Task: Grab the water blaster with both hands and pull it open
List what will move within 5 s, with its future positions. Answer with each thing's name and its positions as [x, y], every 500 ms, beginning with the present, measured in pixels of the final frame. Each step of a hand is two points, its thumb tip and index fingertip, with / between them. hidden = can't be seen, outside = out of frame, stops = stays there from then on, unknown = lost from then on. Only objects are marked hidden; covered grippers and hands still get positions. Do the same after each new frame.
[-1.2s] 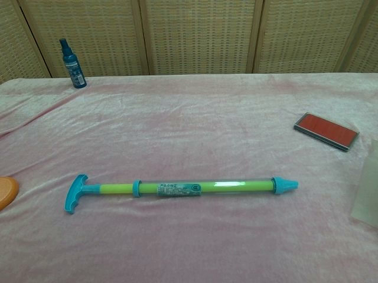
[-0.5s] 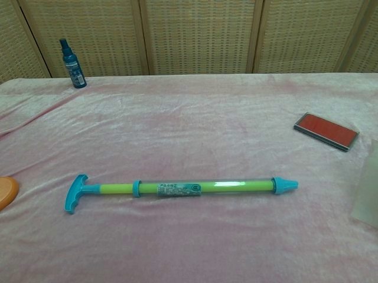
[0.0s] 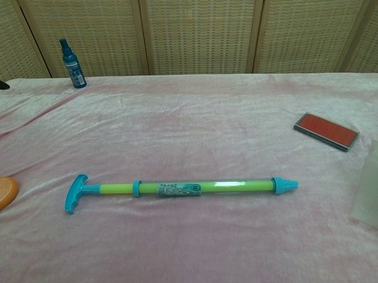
green and blue water blaster: [181, 188] [181, 188] [181, 188] [181, 187] [180, 176] [164, 131] [133, 114] [132, 117] [132, 122] [136, 123] [137, 126]
left robot hand: [0, 131]/[8, 87] [50, 175]/[63, 149] [92, 191]/[103, 171] [100, 194]/[109, 177] [98, 188]/[104, 177] [77, 152]/[82, 139] [48, 129]/[54, 116] [47, 129]/[53, 116] [47, 131]/[54, 120] [50, 134]/[58, 122] [51, 136]/[58, 123]
right robot hand: outside outside outside outside outside outside [367, 139]/[355, 86] [306, 145]/[286, 92] [264, 142]/[248, 95] [257, 139]/[249, 110] [252, 140]/[243, 109]

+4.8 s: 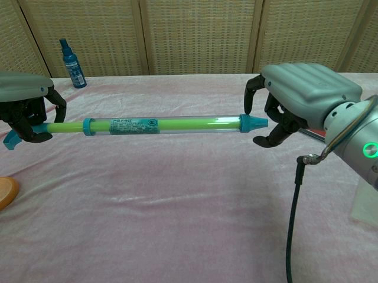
green and blue water blaster: [137, 126] [138, 126] [141, 128] [143, 130] [140, 119] [150, 113] [157, 104] [165, 97] [182, 129] [195, 147] [199, 151]
left robot hand: [51, 136]/[58, 123] [51, 137]/[58, 124] [54, 136]/[61, 123] [54, 139]/[62, 126] [41, 131]/[48, 119] [23, 126]/[30, 114] [10, 123]/[17, 110] [7, 119]/[14, 105] [10, 124]/[34, 94] [10, 135]/[41, 79] outside
right robot hand: [255, 140]/[247, 113] [249, 141]/[237, 104] [250, 140]/[247, 118] [253, 143]/[249, 120] [260, 126]/[257, 105] [294, 121]/[292, 101] [317, 106]/[315, 86] [335, 97]/[335, 77] [350, 111]/[339, 74] [364, 126]/[348, 69] outside

